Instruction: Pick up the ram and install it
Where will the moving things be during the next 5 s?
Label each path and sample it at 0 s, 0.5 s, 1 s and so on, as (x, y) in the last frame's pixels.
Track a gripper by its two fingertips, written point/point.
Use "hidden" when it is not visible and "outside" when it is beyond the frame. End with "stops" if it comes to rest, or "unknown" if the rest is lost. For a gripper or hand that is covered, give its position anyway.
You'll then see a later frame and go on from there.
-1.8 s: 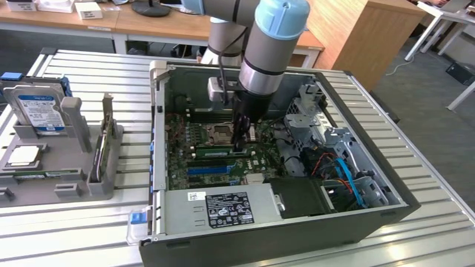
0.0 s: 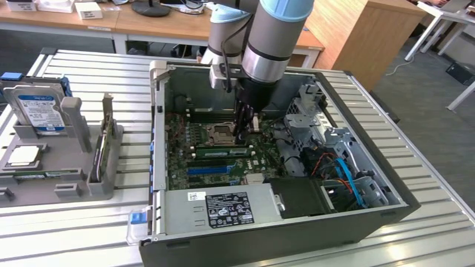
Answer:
black gripper: (240, 145)/(240, 141) (239, 143)/(239, 140) (239, 142)/(239, 139) (238, 142)/(238, 139) (241, 142)/(241, 139) (245, 142)/(245, 139) (249, 142)/(249, 139) stops

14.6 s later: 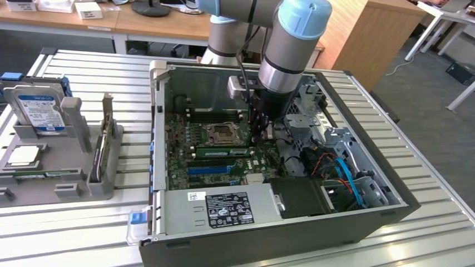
black gripper: (252, 147)/(252, 144) (252, 147)/(252, 144) (252, 147)/(252, 144) (249, 147)/(249, 144) (246, 146)/(246, 143) (243, 146)/(243, 143) (240, 146)/(240, 143) (235, 147)/(235, 144) (231, 147)/(231, 144) (227, 147)/(227, 144) (222, 147)/(222, 144)

